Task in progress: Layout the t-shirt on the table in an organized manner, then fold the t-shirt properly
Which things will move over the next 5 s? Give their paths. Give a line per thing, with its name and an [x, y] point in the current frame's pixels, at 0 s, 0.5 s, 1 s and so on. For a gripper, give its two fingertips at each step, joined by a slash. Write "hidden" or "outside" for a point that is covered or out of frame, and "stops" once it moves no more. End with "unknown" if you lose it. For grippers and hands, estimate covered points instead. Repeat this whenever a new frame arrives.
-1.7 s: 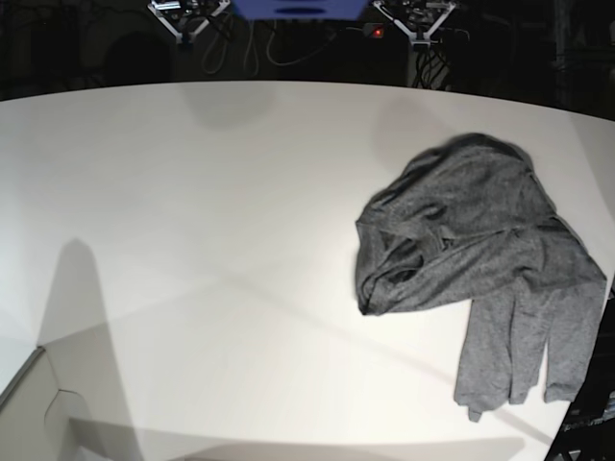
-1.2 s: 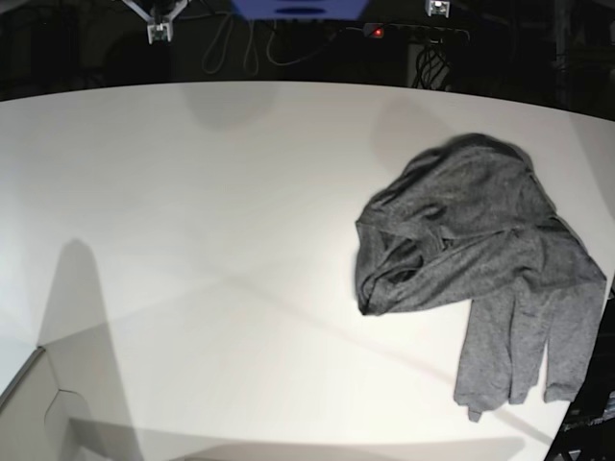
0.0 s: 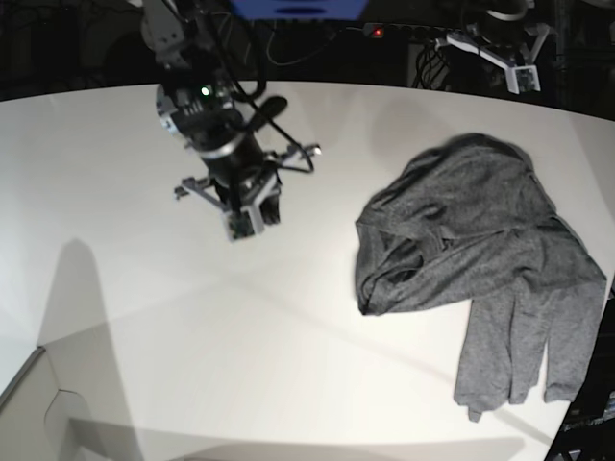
gray long-sleeve t-shirt: [493, 261] [493, 261] [493, 261] [493, 261] [493, 261] [486, 263] [447, 273] [386, 283] [380, 282] stops
robot's left gripper: [490, 81]/[490, 81] [525, 89]/[525, 89] [555, 90]/[555, 90] [558, 90]/[558, 90] [568, 80]/[568, 80] [567, 79]/[567, 79] [564, 95]/[564, 95] [560, 122]/[560, 122] [553, 121]/[552, 121] [552, 113]/[551, 113] [559, 102]/[559, 102]
robot's right gripper: [275, 215]/[273, 216] [365, 268]/[337, 278] [350, 270]/[325, 280] [376, 262]/[350, 269] [385, 271]/[359, 280] [363, 259]/[361, 260] [261, 274]/[259, 274] [177, 253]/[175, 253] [160, 250]/[158, 250] [169, 266]/[140, 263] [197, 294]/[168, 294]

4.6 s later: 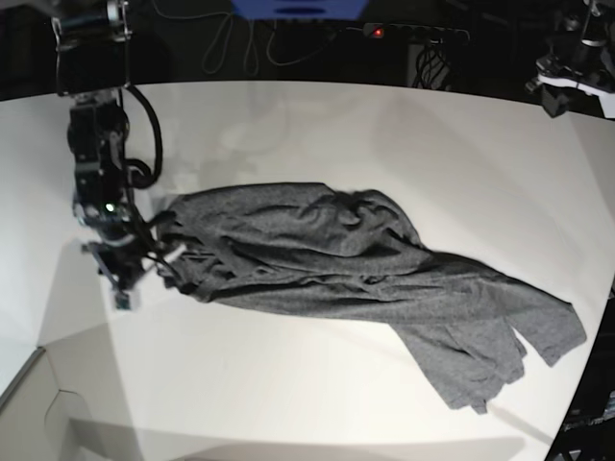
gray long-sleeve t-shirt: [376, 281] [376, 281] [375, 282] [382, 283] [418, 283] [427, 268] [425, 265] [425, 264] [406, 267] [387, 278] [390, 281]
robot's left gripper: [551, 112]/[551, 112] [559, 103]/[559, 103] [559, 104]/[559, 104] [556, 100]/[556, 100] [557, 99]/[557, 99] [567, 93]/[567, 93] [567, 95]/[567, 95] [568, 118]/[568, 118] [568, 209]/[568, 209] [551, 251]/[551, 251] [550, 285]/[550, 285]
robot's right gripper: [175, 279]/[145, 278] [194, 299]/[165, 298] [209, 291]/[188, 291] [217, 296]/[215, 297] [286, 181]/[283, 182] [354, 90]/[352, 91] [359, 76]/[357, 77] [351, 88]/[349, 89] [238, 209]/[235, 209] [162, 282]/[159, 282] [173, 262]/[171, 262]

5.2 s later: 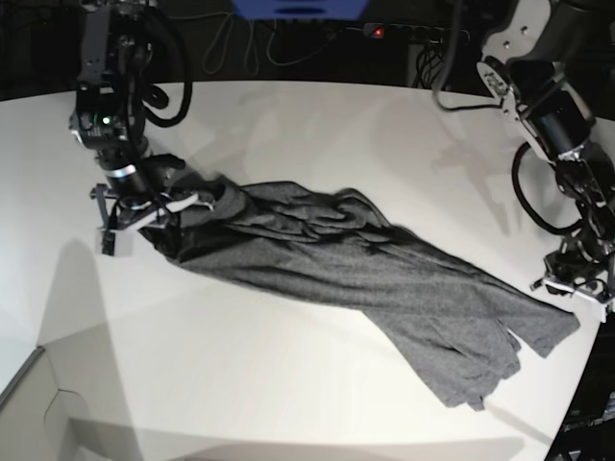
gray long-sleeve t-shirt: [391, 282] [391, 280] [389, 278] [387, 277] [387, 277] [387, 277] [387, 277] [387, 276] [395, 272] [404, 263] [400, 257]
robot's left gripper: [556, 284]/[548, 288] [518, 315]/[486, 326] [521, 291]/[494, 309] [508, 299]/[508, 299] [583, 308]/[583, 308] [549, 291]/[536, 302] [521, 290]/[503, 305] [506, 296]/[506, 297] [559, 295]/[558, 296] [589, 233]/[588, 234] [589, 223]/[589, 223]
robot's right gripper: [174, 249]/[172, 249] [170, 227]/[168, 227] [166, 220]/[164, 219] [159, 219]/[157, 219] [156, 231]/[154, 231] [166, 229]/[164, 229] [167, 226]/[165, 226] [163, 226]/[161, 226] [160, 227]/[158, 227] [163, 221]/[160, 221] [167, 209]/[165, 209]

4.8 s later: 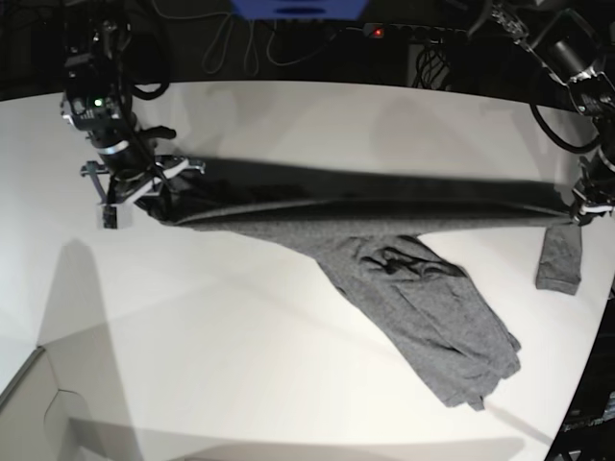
gray long-sleeve t-shirt: [403, 259] [397, 253] [397, 253] [397, 253] [398, 252] [401, 249] [407, 239] stops
robot's left gripper: [579, 223]/[578, 224] [599, 222]/[589, 236] [514, 302]/[501, 317] [471, 296]/[458, 311] [469, 301]/[469, 302] [527, 307]/[526, 307] outside [607, 192]/[607, 192] [577, 201]/[571, 226] [560, 235]/[547, 259] [536, 253]/[534, 256]
robot's right gripper: [167, 213]/[165, 213] [167, 209]/[165, 209] [167, 208]/[165, 208] [167, 207]/[164, 207] [164, 208]/[162, 208] [162, 209]/[160, 209] [161, 200]/[159, 200] [162, 195]/[160, 195] stops

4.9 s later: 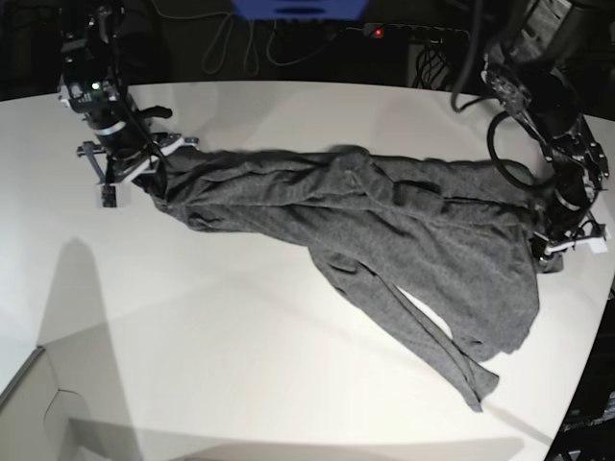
gray long-sleeve t-shirt: [407, 238] [408, 239] [405, 252] [349, 305] [317, 392] [312, 359] [321, 298] [313, 322] [298, 374] [293, 393] [307, 346]
robot's left gripper: [539, 252]/[538, 255] [583, 262]/[582, 264] [609, 273]/[609, 275] [556, 413]/[555, 415] outside [524, 451]/[524, 453] [553, 260]/[553, 262] [589, 212]/[590, 214] [562, 375]/[562, 377] outside outside
robot's right gripper: [163, 189]/[160, 189] [160, 195]/[158, 195] [154, 226]/[152, 226] [120, 343]/[117, 343] outside [73, 369]/[71, 369] [100, 253]/[98, 252] [91, 227]/[89, 227] [67, 332]/[65, 332] outside [47, 385]/[45, 385]

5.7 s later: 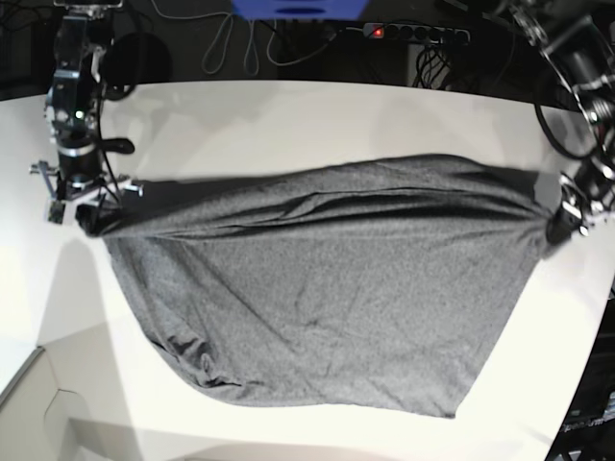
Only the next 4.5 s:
gray long-sleeve t-shirt: [327, 279] [328, 252] [329, 242] [329, 240] [329, 240] [330, 240] [346, 233] [348, 227] [345, 224] [347, 221]
robot's left gripper: [555, 242]/[554, 244] [547, 191]/[546, 193] [543, 177]/[543, 179] [561, 155]/[564, 177] [540, 287]/[528, 309] [476, 287]/[457, 304] [501, 242]/[483, 258] [511, 265]/[491, 281] [505, 242]/[487, 259] [504, 219]/[486, 233]
robot's right gripper: [91, 226]/[89, 225] [93, 196]/[91, 196] [98, 187]/[87, 185] [87, 195]/[62, 190] [77, 213]/[52, 206] [97, 238]/[72, 233] [153, 246]/[129, 244] [141, 205]/[117, 205] [154, 319]/[125, 319] [218, 271]/[189, 275]

